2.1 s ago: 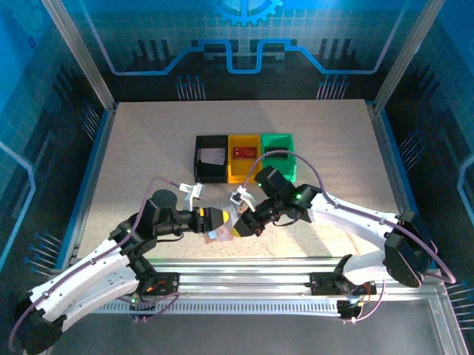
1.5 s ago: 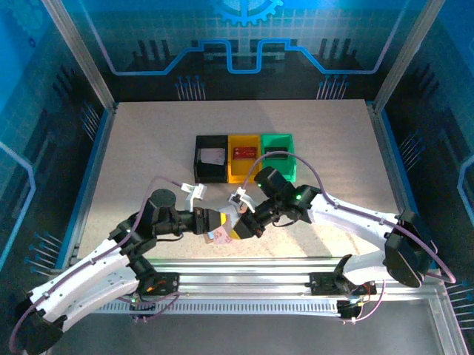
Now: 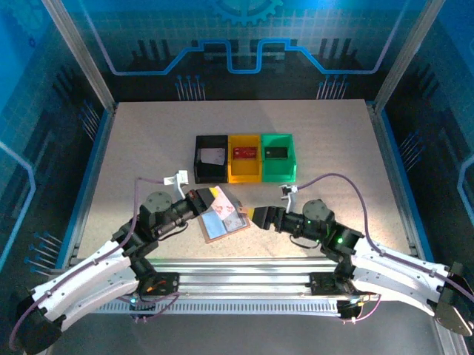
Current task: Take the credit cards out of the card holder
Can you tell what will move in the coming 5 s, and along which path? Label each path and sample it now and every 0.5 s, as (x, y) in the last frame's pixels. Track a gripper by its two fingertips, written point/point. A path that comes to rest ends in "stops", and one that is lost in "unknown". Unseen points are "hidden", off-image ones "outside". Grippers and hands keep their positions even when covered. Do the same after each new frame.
pink patterned credit card: (220, 203) (223, 200) (227, 198) (229, 196) (228, 194) (235, 193) (239, 206) (236, 218) (234, 220) (232, 220) (228, 214)
robot's left gripper: (214, 188)/(214, 188) (219, 184)/(219, 184) (221, 185)/(221, 185) (219, 183)/(219, 183) (218, 183)/(219, 182) (210, 198)/(215, 193) (200, 205)/(209, 201) (214, 211)/(220, 208) (220, 218)/(224, 216) (224, 218)/(224, 218) (221, 216)/(221, 216)
robot's right gripper: (249, 210)/(260, 210) (238, 210)/(246, 210) (234, 207)/(238, 207) (233, 204)/(234, 204) (233, 203)/(233, 203) (242, 199)/(242, 199) (250, 212)/(250, 212) (247, 224)/(247, 224) stops

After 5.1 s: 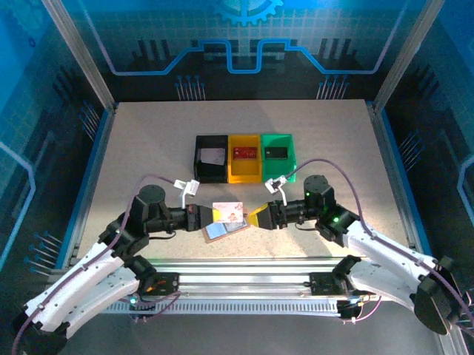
pink patterned credit card: (227, 212) (213, 176) (208, 156) (210, 152) stops
robot's left gripper: (218, 211)/(218, 211) (203, 176)/(203, 176) (206, 152)/(206, 152) (208, 152)/(208, 152) (214, 147)/(214, 147) (215, 145)/(215, 145) (213, 145)/(215, 144) (209, 142)/(214, 139) (200, 126)/(210, 120) (203, 172)/(214, 165) (209, 209)/(218, 201)
robot's right gripper: (249, 218)/(250, 216) (264, 208)/(277, 199) (269, 210)/(284, 200) (269, 211)/(284, 200) (267, 212)/(282, 202) (267, 212)/(281, 202) (267, 213)/(281, 202) (267, 213)/(281, 203) (267, 213)/(281, 203) (264, 214)/(277, 206) (251, 222)/(256, 220)

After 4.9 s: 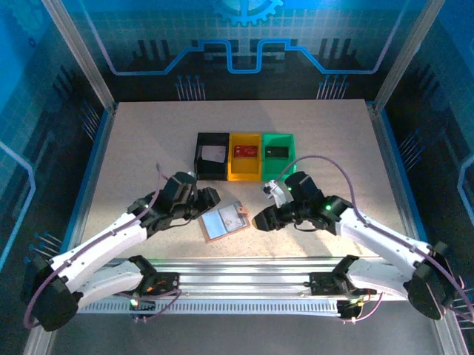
robot's left gripper: (207, 203)/(216, 195) (216, 214)/(224, 207) (218, 216)/(224, 209) (216, 220)/(222, 214) (216, 222)/(221, 216) (216, 223)/(221, 217) (219, 221)/(224, 216) (215, 212)/(220, 207) (218, 216)/(223, 211) (222, 215)/(225, 211) (223, 214)/(226, 211)
robot's right gripper: (254, 222)/(259, 219) (246, 220)/(250, 220) (244, 217)/(248, 216) (242, 211)/(246, 210) stops

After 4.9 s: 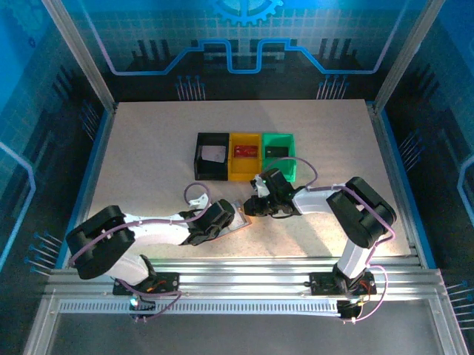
pale pink patterned credit card: (233, 217) (234, 217) (233, 216) (232, 215) (229, 215) (225, 215) (223, 215) (230, 213) (237, 212) (243, 211) (245, 211)
robot's left gripper: (223, 214)/(226, 211) (225, 213)/(227, 212) (224, 212)/(225, 212) (223, 210)/(224, 210) (221, 209)/(221, 209) (217, 209)/(217, 209) (214, 209)/(214, 209) (220, 207)/(220, 207) (230, 204)/(230, 204) (234, 204)/(234, 204) (235, 205)/(235, 205)

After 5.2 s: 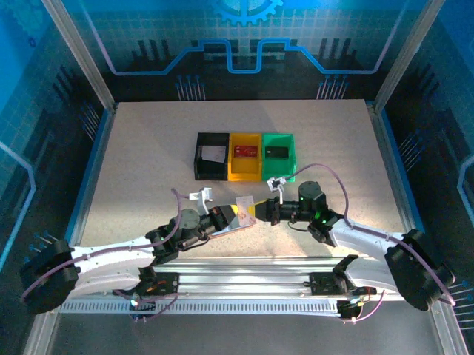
pale pink patterned credit card: (246, 211) (246, 219) (244, 228) (242, 235) (239, 239) (234, 226) (238, 222) (241, 221) (242, 222) (242, 225) (240, 229)
robot's left gripper: (235, 205)/(235, 205) (225, 209)/(233, 206) (219, 219)/(231, 220) (229, 230)/(235, 232) (232, 233)/(232, 233) (223, 221)/(223, 221) (230, 217)/(230, 217) (230, 216)/(231, 216) (224, 219)/(231, 221) stops
robot's right gripper: (249, 208)/(249, 208) (249, 213)/(249, 213) (246, 225)/(246, 225) (241, 234)/(241, 234) (241, 236)/(241, 235) (255, 224)/(258, 217) (247, 225)/(249, 220) (248, 219)/(248, 219) (252, 216)/(252, 216) (250, 223)/(250, 223) (248, 227)/(248, 227)

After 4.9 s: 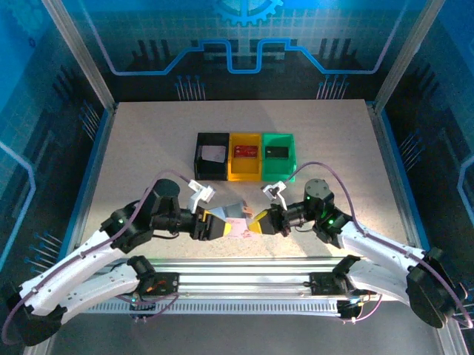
pale pink patterned credit card: (241, 229) (239, 228) (237, 223) (227, 194) (217, 165) (209, 142) (212, 146) (215, 148) stops
robot's left gripper: (221, 220)/(229, 223) (229, 220)/(232, 221) (226, 216)/(227, 216) (210, 165)/(210, 165) (208, 143)/(208, 143) (205, 141)/(206, 141) (210, 141)/(210, 141) (214, 144)/(214, 144) (214, 142)/(214, 142) (214, 142)/(216, 141) (211, 135)/(215, 134)
robot's right gripper: (249, 226)/(249, 226) (247, 226)/(247, 226) (248, 224)/(247, 221) (263, 208)/(277, 195) (292, 204)/(315, 190) (296, 212)/(320, 198) (297, 214)/(321, 199) stops

